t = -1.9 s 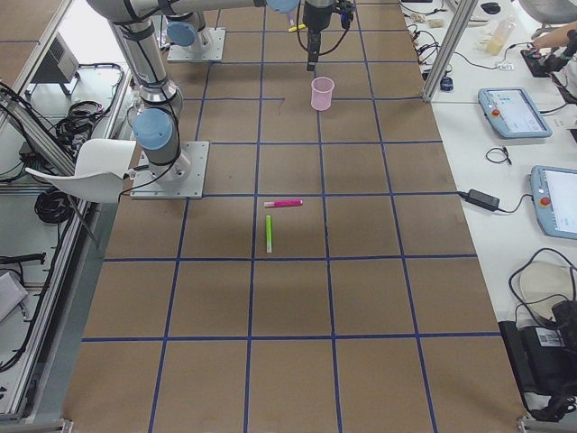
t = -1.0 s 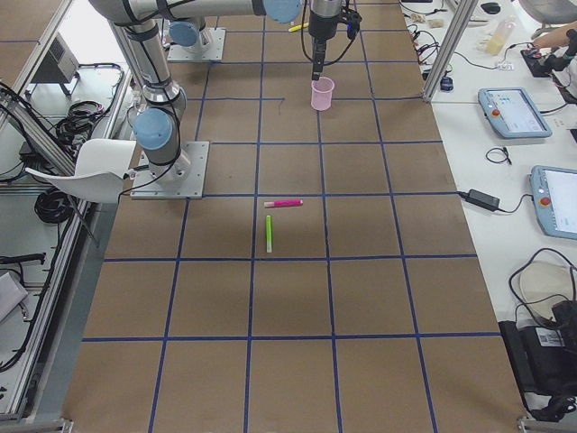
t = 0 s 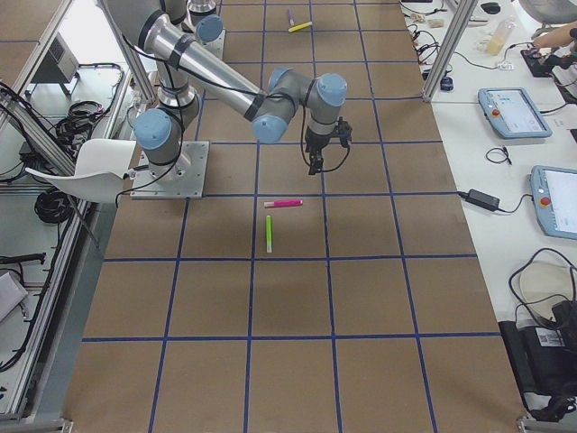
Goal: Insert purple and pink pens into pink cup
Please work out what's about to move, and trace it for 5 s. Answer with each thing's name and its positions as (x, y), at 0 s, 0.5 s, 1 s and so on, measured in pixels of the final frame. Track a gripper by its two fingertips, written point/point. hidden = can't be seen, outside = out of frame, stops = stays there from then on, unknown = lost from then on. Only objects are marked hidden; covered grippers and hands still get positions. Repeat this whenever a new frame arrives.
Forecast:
pink pen: (283, 204) (283, 204) (283, 204) (283, 204) (283, 204) (291, 195) (300, 185) (317, 147) (329, 117) (335, 93) (341, 70)
robot's left gripper: outside outside (299, 9)/(284, 10) (295, 17)/(285, 17) (291, 17)/(290, 17) (298, 4)/(297, 4) outside outside outside outside (311, 2)/(312, 2)
robot's right gripper: (309, 152)/(312, 173) (297, 179)/(302, 198) (294, 190)/(298, 207) (293, 196)/(295, 208) (293, 200)/(294, 207) (294, 203)/(295, 207) (310, 185)/(311, 189) (331, 134)/(333, 138) (340, 121)/(341, 125) (341, 95)/(342, 99) (352, 59)/(353, 62)

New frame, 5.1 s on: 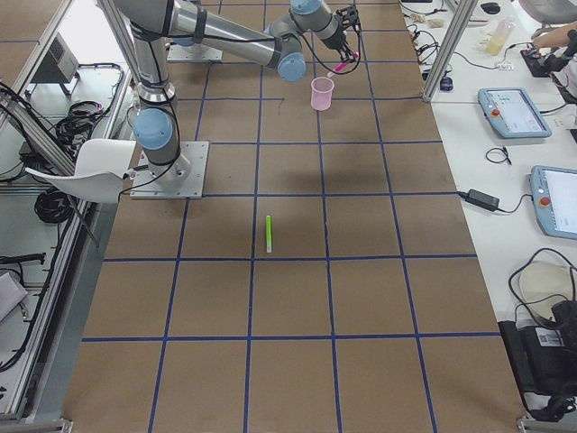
pink pen: (343, 65) (336, 75) (329, 85) (325, 91) stops
purple pen: hidden hidden (316, 4) hidden hidden hidden hidden (319, 76) (320, 85) (320, 89) (320, 89)
robot's left gripper: (311, 2)/(312, 2) (311, 2)/(312, 2) (310, 3)/(311, 3) (309, 5)/(310, 5) (312, 13)/(314, 13) (315, 32)/(317, 32) (318, 61)/(320, 61) (317, 70)/(320, 70) (310, 63)/(332, 65) (317, 39)/(337, 39) (306, 7)/(315, 13)
robot's right gripper: (353, 58)/(354, 61) (351, 63)/(352, 66) (343, 76)/(344, 79) (337, 81)/(338, 85) (343, 72)/(345, 87) (356, 74)/(356, 93) (337, 66)/(338, 84) (321, 66)/(323, 83) (321, 66)/(323, 83) (321, 65)/(323, 82) (321, 60)/(324, 77)

